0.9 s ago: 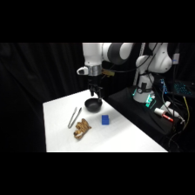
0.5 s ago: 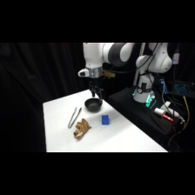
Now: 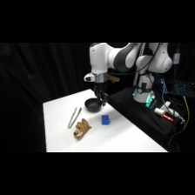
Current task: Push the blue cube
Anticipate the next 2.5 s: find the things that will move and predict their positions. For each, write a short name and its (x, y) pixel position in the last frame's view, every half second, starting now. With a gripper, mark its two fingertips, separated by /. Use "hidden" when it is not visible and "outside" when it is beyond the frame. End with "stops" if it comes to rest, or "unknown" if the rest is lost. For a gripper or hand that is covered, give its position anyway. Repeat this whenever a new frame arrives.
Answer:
black robot gripper: (100, 103)/(104, 106) (103, 107)/(104, 107) (106, 112)/(107, 113) (107, 115)/(108, 116) (108, 116)/(109, 117) (109, 117)/(110, 117)

